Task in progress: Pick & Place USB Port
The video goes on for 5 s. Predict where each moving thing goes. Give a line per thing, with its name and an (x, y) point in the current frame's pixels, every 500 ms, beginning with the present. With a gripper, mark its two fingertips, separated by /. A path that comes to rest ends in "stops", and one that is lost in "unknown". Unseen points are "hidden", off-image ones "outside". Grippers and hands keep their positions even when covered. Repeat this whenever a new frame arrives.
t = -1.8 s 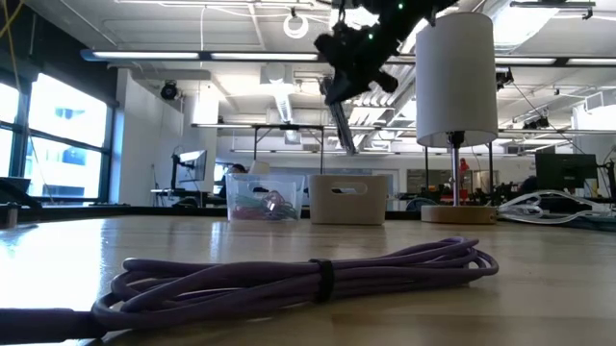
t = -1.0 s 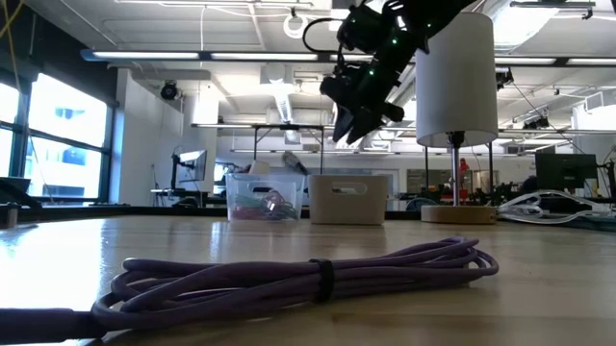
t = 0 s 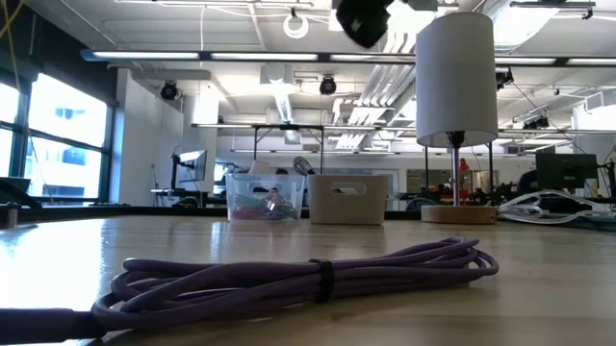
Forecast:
purple coiled cable: (274, 286) (274, 286) (274, 286) (274, 286) (274, 287) (273, 287) (272, 287) (279, 260) (332, 86) hidden hidden
robot's left gripper: (158, 1)/outside (157, 1)/outside (163, 5)/outside (179, 26)/(163, 20) (185, 38)/(168, 29) (164, 13)/(139, 1) outside outside outside outside outside
robot's right gripper: (348, 1)/(333, 33) outside/(363, 3) (397, 61)/(355, 80) (457, 152)/(396, 158) (519, 88)/(415, 114) (443, 242)/(362, 231) (428, 278)/(367, 265) (429, 342)/(420, 338) (379, 148)/(378, 148) outside outside

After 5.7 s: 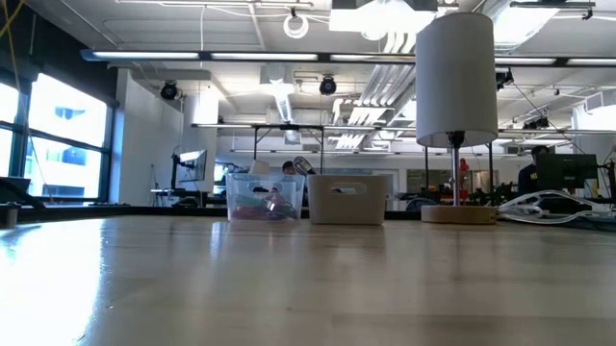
purple coiled cable: hidden hidden hidden hidden hidden hidden hidden hidden hidden (245, 53) (245, 119)
robot's left gripper: outside outside outside outside outside outside outside outside outside (253, 51)/(252, 52) (243, 125)/(241, 125)

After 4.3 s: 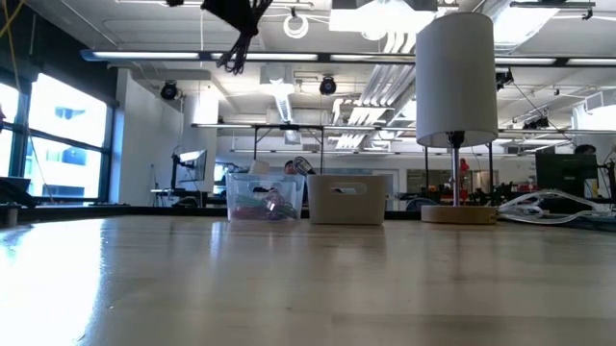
purple coiled cable: (245, 31) (245, 97) (246, 157) (250, 186) (256, 192) stops
robot's left gripper: (258, 31)/(256, 31) (245, 102)/(243, 103) (246, 159)/(244, 159) (251, 176)/(242, 177) (243, 156)/(233, 158) (251, 18)/(250, 18) outside outside outside (162, 46)/(162, 46) (150, 73)/(150, 73)

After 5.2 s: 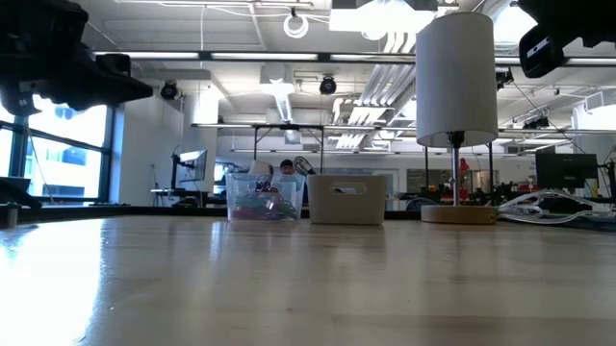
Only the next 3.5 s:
robot's left gripper: (151, 87)/(151, 87) (146, 95)/(146, 95) (145, 97)/(145, 97) (145, 98)/(145, 98) (153, 101)/(153, 101) stops
robot's right gripper: outside (514, 21)/(514, 21) (504, 41)/(504, 41) (487, 64)/(487, 64) (478, 79)/(478, 79) (473, 89)/(473, 89) (470, 98)/(470, 98) (470, 98)/(470, 98)

